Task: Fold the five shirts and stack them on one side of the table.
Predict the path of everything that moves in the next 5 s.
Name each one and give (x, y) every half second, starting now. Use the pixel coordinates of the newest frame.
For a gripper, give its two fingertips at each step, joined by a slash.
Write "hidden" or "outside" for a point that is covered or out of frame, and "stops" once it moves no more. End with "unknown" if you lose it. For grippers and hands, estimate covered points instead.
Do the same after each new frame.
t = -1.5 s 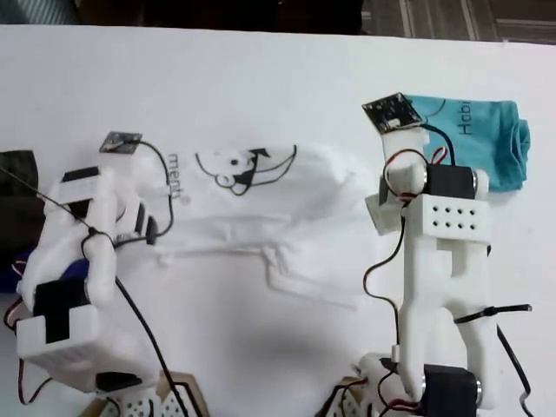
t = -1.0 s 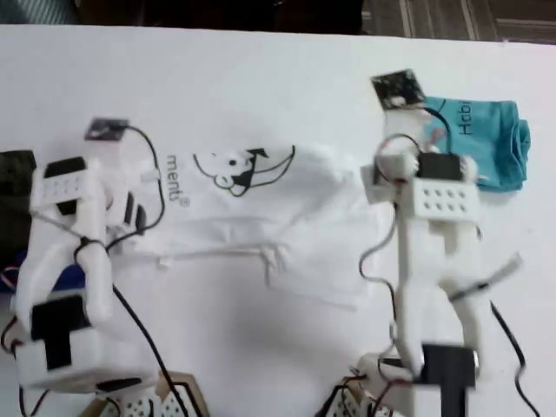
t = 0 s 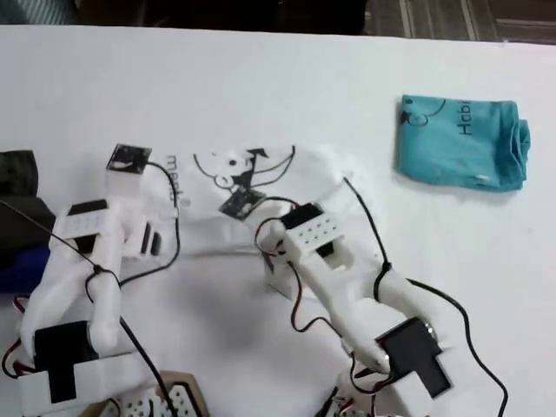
white printed T-shirt: (255, 214) (255, 214) (255, 214) (255, 214) (255, 214) (255, 214) (255, 214) (255, 213) (251, 207) (248, 203) (247, 202)
right gripper: (287, 275)/(304, 259) (291, 272)/(310, 256) (296, 268)/(315, 253) (301, 265)/(321, 250) (287, 291)/(308, 272) (296, 299)/(312, 283) (305, 294)/(313, 284) (306, 269)/(313, 261) (309, 227)/(316, 218) (310, 192)/(318, 184) (322, 173)/(330, 165)

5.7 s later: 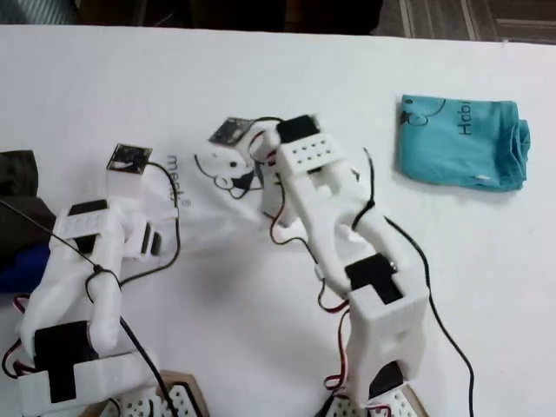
left gripper: (153, 247)/(134, 242) (153, 247)/(134, 242) (153, 247)/(134, 242) (153, 247)/(134, 242) (153, 247)/(134, 242) (153, 247)/(134, 242) (146, 235)/(126, 230) (136, 214)/(107, 212) (142, 216)/(104, 217) (140, 219)/(113, 218) (143, 215)/(132, 212)
right gripper: (281, 206)/(298, 189) (291, 187)/(310, 172) (326, 195)/(346, 183) (354, 193)/(375, 182) (351, 176)/(372, 167) (361, 153)/(381, 145) (390, 146)/(410, 139) (410, 205)/(430, 199) (417, 271)/(437, 265) (410, 301)/(429, 296) (402, 320)/(420, 315)

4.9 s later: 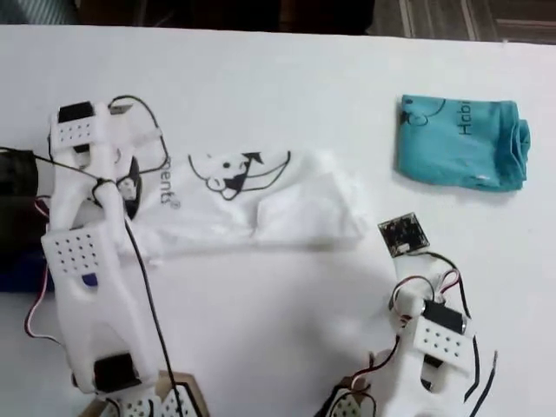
white printed T-shirt: (240, 203) (252, 200) (263, 197) (275, 194) (288, 194) (285, 194) stops
left gripper: (131, 218)/(120, 215) (191, 203)/(180, 199) (250, 188)/(240, 183) (305, 177)/(295, 172) (338, 185)/(328, 179) (317, 188)/(301, 179) (291, 191)/(276, 185) (305, 225)/(292, 216) (309, 218)/(295, 208) (276, 202)/(261, 194) (142, 181)/(123, 177)
right gripper: (402, 320)/(420, 315) (402, 320)/(420, 316) (402, 321)/(420, 317) (402, 321)/(420, 317) (402, 321)/(420, 317) (402, 321)/(420, 317) (402, 321)/(420, 317) (402, 321)/(420, 317) (406, 322)/(423, 318) (416, 317)/(434, 317) (396, 288)/(415, 283)

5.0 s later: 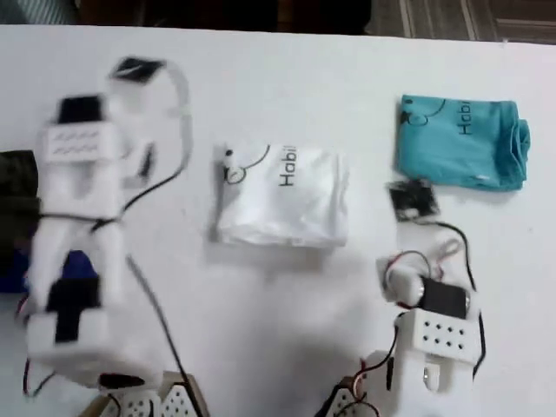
left gripper: (142, 181)/(123, 177) (100, 266)/(82, 268) (102, 269)/(83, 271) (101, 264)/(83, 267) stops
right gripper: (396, 288)/(415, 283) (313, 243)/(330, 232) (260, 245)/(275, 232) (284, 231)/(300, 220) (315, 203)/(333, 195) (329, 186)/(347, 179) (338, 170)/(354, 165) (339, 157)/(352, 153) (338, 149)/(349, 146) (336, 148)/(351, 142) (330, 183)/(349, 175)

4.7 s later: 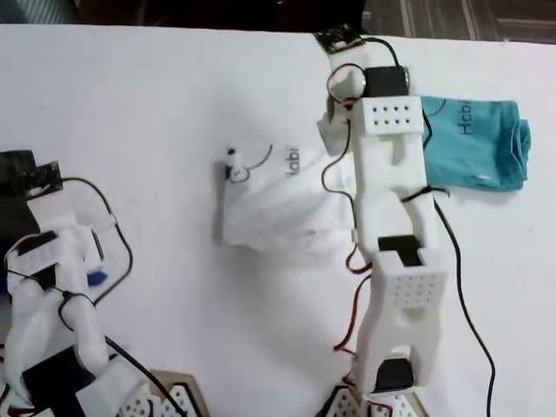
white printed T-shirt: (289, 198) (289, 199) (289, 200) (288, 199) (288, 201) (290, 204) (290, 204) (294, 203) (300, 202) (297, 206) (295, 209)
right gripper: (335, 147)/(353, 140) (327, 208)/(346, 198) (324, 229)/(344, 218) (326, 226)/(342, 217) (331, 219)/(345, 211) (333, 229)/(347, 221) (332, 238)/(345, 229) (341, 237)/(355, 228) (354, 235)/(367, 226) (332, 250)/(344, 241) (314, 265)/(326, 254)

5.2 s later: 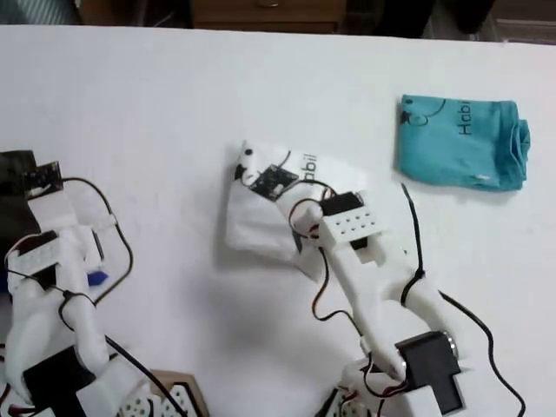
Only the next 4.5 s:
white printed T-shirt: (295, 209) (295, 209) (296, 210) (296, 210) (295, 210) (293, 207) (288, 202) (283, 198) stops
right gripper: (314, 268)/(328, 257) (319, 262)/(331, 252) (324, 264)/(337, 254) (325, 235)/(340, 223) (299, 163)/(315, 154) (257, 168)/(274, 156) (261, 148)/(277, 137) (264, 128)/(281, 117) (323, 161)/(341, 153) (330, 148)/(348, 140)

